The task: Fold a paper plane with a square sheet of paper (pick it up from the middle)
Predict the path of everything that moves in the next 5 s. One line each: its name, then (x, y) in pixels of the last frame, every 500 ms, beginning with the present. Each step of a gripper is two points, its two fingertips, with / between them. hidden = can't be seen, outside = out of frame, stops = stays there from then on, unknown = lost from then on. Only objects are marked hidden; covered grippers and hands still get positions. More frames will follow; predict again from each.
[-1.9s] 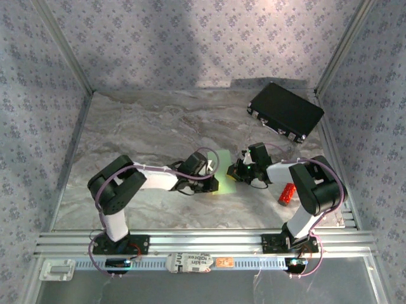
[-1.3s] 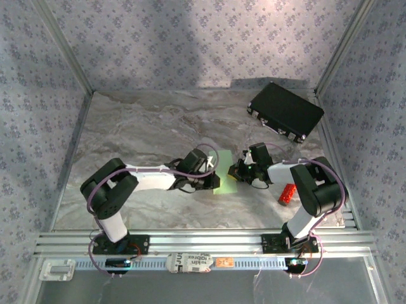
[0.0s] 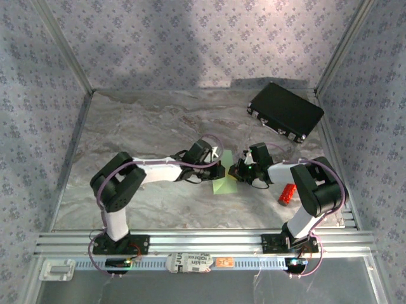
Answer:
robot's left gripper: (225, 175)/(225, 175) (226, 181)/(226, 180) (226, 180)/(226, 180) (224, 183)/(225, 183) (223, 176)/(225, 176) (219, 174)/(220, 174) (217, 178)/(218, 178) stops
robot's right gripper: (228, 174)/(228, 174) (228, 174)/(228, 174) (228, 174)/(228, 174) (228, 174)/(228, 174) (232, 167)/(233, 168) (233, 178)/(238, 181) (231, 184)/(236, 188) (228, 184)/(234, 188) (225, 177)/(231, 181) (226, 171)/(231, 175) (227, 170)/(231, 173)

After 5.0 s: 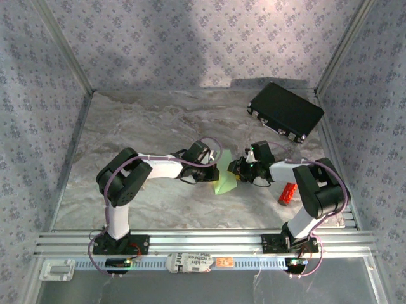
light green paper sheet: (223, 172) (223, 172) (226, 168) (233, 168) (234, 168) (240, 167) (243, 168) (240, 170) (225, 176) (218, 176) (218, 176)
robot's left gripper: (218, 178)/(219, 178) (218, 178)/(219, 178) (212, 172)/(219, 171) (195, 162)/(202, 161) (175, 165)/(183, 163) (173, 170)/(181, 168) (169, 172)/(177, 168) (163, 171)/(171, 166) (154, 167)/(163, 161) (164, 168)/(173, 161) (188, 174)/(196, 169)
robot's right gripper: (227, 170)/(231, 173) (230, 171)/(230, 172) (232, 166)/(232, 166) (238, 166)/(239, 166) (237, 166)/(237, 166) (242, 170)/(242, 170) (245, 162)/(245, 162) (241, 166)/(241, 166) (214, 173)/(216, 172) (216, 169)/(223, 169) (227, 176)/(228, 177)

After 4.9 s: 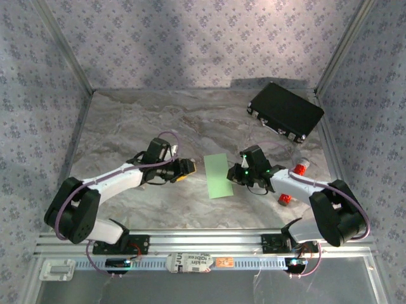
robot's left gripper: (187, 175)/(195, 170) (189, 172)/(198, 167) (192, 175)/(200, 170) (198, 173)/(205, 168) (200, 174)/(207, 168) (201, 173)/(208, 167) (204, 173)/(212, 168) (205, 174)/(213, 169) (204, 172)/(213, 167) (205, 173)/(213, 168) (208, 173)/(215, 168)

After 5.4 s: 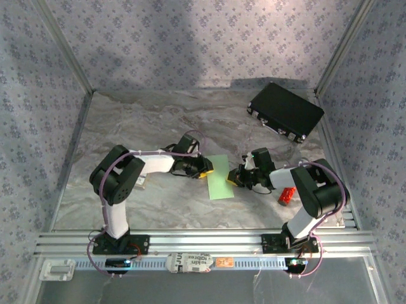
light green paper sheet: (219, 177) (220, 177) (213, 173) (207, 171) (207, 171) (207, 171) (207, 171) (207, 177) (209, 178) stops
robot's left gripper: (208, 174)/(213, 171) (211, 174)/(212, 173) (202, 168)/(203, 168) (199, 167)/(199, 167) (199, 167)/(200, 167) (199, 167)/(200, 167) (199, 167)/(200, 167) (188, 170)/(198, 163) (191, 168)/(196, 164) (206, 168)/(208, 167) (207, 172)/(208, 171)
robot's right gripper: (227, 179)/(227, 179) (228, 179)/(228, 180) (224, 176)/(232, 178) (203, 195)/(211, 184) (203, 190)/(208, 183) (204, 189)/(207, 184) (205, 187)/(206, 186) (206, 192)/(206, 192) stops

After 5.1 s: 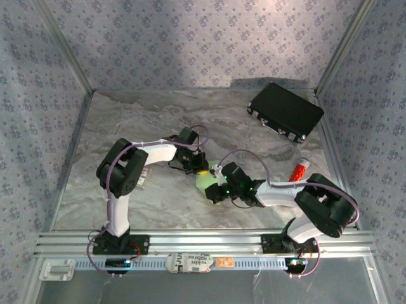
robot's left gripper: (207, 172)/(208, 172) (207, 172)/(208, 172) (207, 172)/(208, 172) (207, 172)/(208, 172) (207, 172)/(208, 172) (207, 172)/(208, 172) (207, 172)/(208, 171) (205, 162)/(207, 161) (207, 178)/(207, 178) (209, 179)/(209, 179) (209, 182)/(209, 182)
robot's right gripper: (205, 193)/(205, 193) (211, 189)/(211, 189) (213, 187)/(213, 187) stops

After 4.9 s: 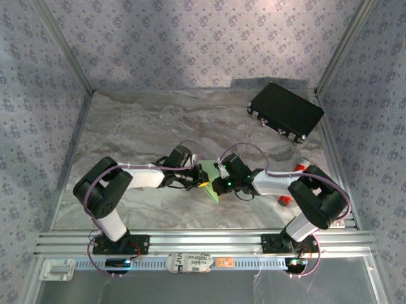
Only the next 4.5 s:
robot's right gripper: (214, 187)/(214, 187) (214, 187)/(214, 187) (214, 187)/(214, 186) (216, 176)/(221, 176) (208, 192)/(209, 192) (207, 196)/(207, 196) (209, 198)/(210, 198) (216, 204)/(217, 204) (216, 195)/(217, 195) (212, 195)/(212, 195)

